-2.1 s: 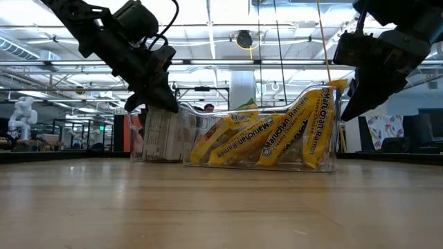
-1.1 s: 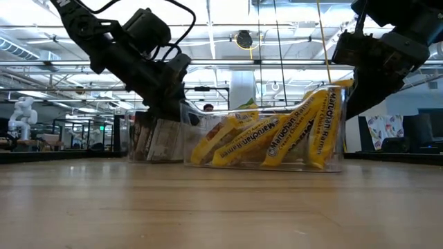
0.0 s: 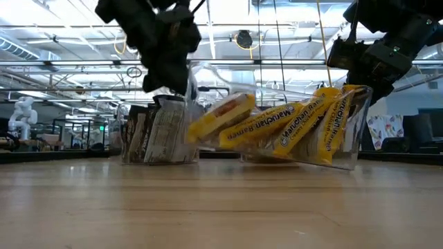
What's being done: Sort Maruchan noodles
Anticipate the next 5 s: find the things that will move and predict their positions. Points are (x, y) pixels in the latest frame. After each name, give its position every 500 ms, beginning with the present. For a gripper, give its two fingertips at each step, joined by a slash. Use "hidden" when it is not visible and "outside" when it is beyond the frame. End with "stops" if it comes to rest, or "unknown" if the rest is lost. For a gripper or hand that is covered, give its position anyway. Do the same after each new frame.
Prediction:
clear bin of yellow Maruchan ramen packs: (278, 122) (275, 117) (264, 127) (258, 128) (257, 127) (260, 125) (258, 128) (256, 132) stops
robot's left gripper: (195, 99)/(195, 97) (190, 90)/(191, 88) (174, 118)/(175, 116) (172, 121)/(173, 120) (171, 122)/(172, 120) (168, 117)/(169, 116) (165, 104)/(166, 103) (126, 83)/(127, 81) (80, 110)/(82, 110) (94, 133)/(95, 133) (110, 132)/(112, 132)
robot's right gripper: (331, 117)/(331, 117) (325, 114)/(325, 114) (318, 105)/(318, 105) (312, 108)/(312, 108) (310, 107)/(310, 108) (315, 101)/(314, 103) (322, 103)/(321, 104) (318, 72)/(317, 74) (306, 44)/(306, 44) (303, 38)/(303, 38) (303, 38)/(303, 38)

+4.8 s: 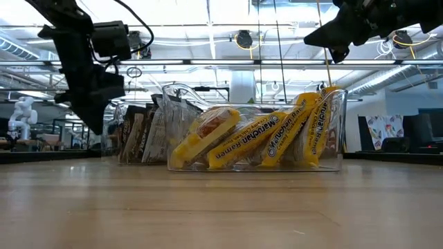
clear bin of brown and white snack packets: (152, 133) (168, 133) (183, 133) (189, 133) (195, 133) (203, 133) (209, 133) stops
robot's left gripper: (99, 134)/(100, 134) (125, 127)/(126, 126) (137, 133)/(138, 133) (111, 126)/(113, 125) (130, 133)/(131, 132) (147, 131)/(148, 130) (149, 123)/(150, 123) (129, 102)/(130, 100) (118, 67)/(118, 65) (95, 37)/(95, 34) (77, 23)/(76, 20)
robot's right gripper: (303, 38)/(303, 38) (303, 38)/(303, 38) (303, 38)/(303, 38) (303, 38)/(303, 38) (303, 38)/(303, 38) (303, 38)/(303, 38) (304, 38)/(304, 38) (323, 64)/(323, 64) (331, 43)/(331, 43) (353, 33)/(353, 33) (365, 27)/(365, 27)

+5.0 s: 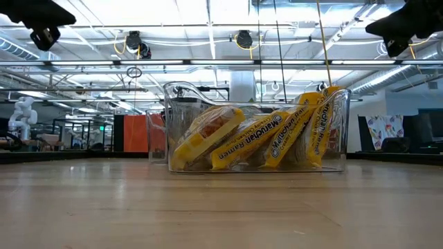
robot's left gripper: (77, 23)/(76, 20) (84, 32)/(82, 29) (83, 30)/(81, 27) (80, 43)/(78, 40) stops
robot's right gripper: (365, 27)/(365, 27) (357, 39)/(357, 39) (348, 49)/(348, 49) (347, 62)/(347, 62) (343, 65)/(343, 65) stops

